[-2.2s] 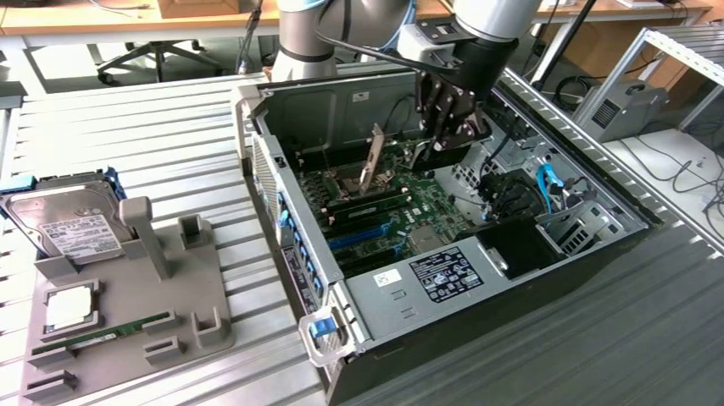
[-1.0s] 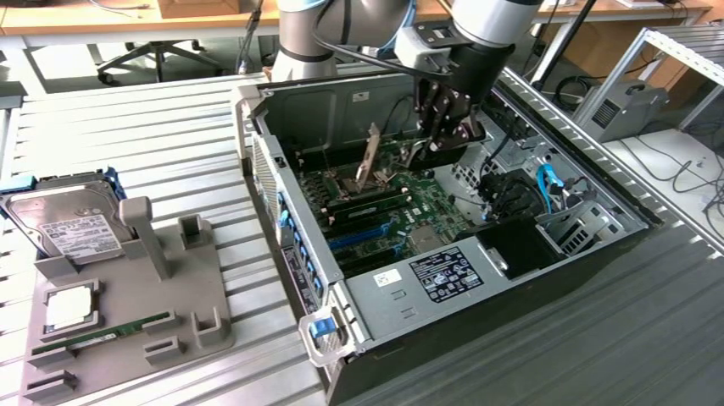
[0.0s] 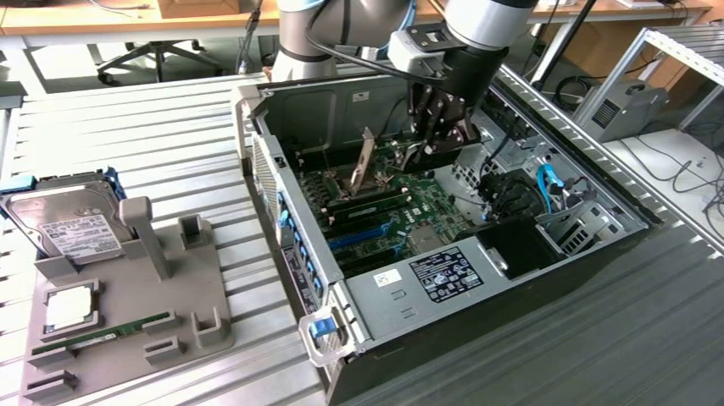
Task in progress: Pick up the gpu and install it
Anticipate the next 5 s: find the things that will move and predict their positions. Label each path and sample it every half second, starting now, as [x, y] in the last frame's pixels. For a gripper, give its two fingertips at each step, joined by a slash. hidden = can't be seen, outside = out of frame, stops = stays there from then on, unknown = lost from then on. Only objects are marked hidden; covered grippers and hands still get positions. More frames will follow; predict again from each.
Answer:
graphics card with metal bracket: [409, 158] [407, 159] [404, 161] [402, 162] [400, 163] [398, 164] [396, 166] [394, 167] [392, 169] stops
gripper: [416, 150]/[421, 159] [413, 152]/[419, 161] [411, 153]/[416, 162] [409, 154]/[414, 163] [407, 156]/[412, 165] [405, 157]/[410, 166] [403, 158]/[408, 167] [401, 160]/[407, 169] stops

